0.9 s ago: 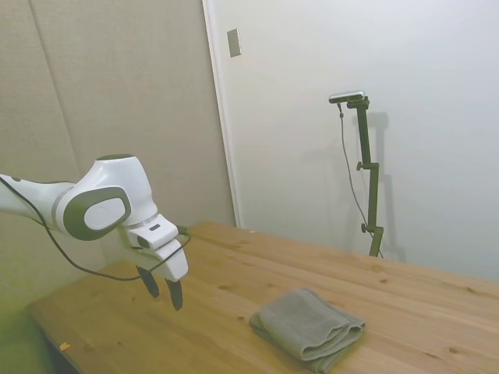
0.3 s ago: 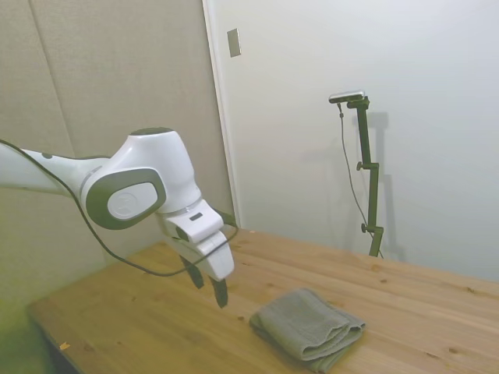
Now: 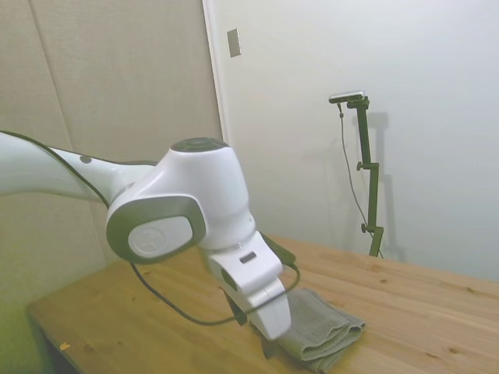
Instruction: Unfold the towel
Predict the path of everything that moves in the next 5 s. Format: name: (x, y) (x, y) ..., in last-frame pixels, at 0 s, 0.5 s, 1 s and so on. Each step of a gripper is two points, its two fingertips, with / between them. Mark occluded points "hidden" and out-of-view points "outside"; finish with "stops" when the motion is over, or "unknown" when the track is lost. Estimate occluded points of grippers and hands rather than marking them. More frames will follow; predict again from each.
gray towel: (307, 328) (307, 328) (307, 328) (307, 328) (307, 328) (307, 328) (303, 325) (294, 320) (287, 315) (282, 313) (281, 315)
gripper: (265, 344)/(241, 316) (309, 362)/(279, 326) (306, 360)/(279, 324) (305, 356)/(279, 322) (305, 358)/(280, 325) (302, 346)/(288, 329) (277, 302)/(276, 301) (250, 275)/(250, 275) (241, 268)/(241, 268) (231, 268)/(231, 268) (229, 269)/(227, 267)

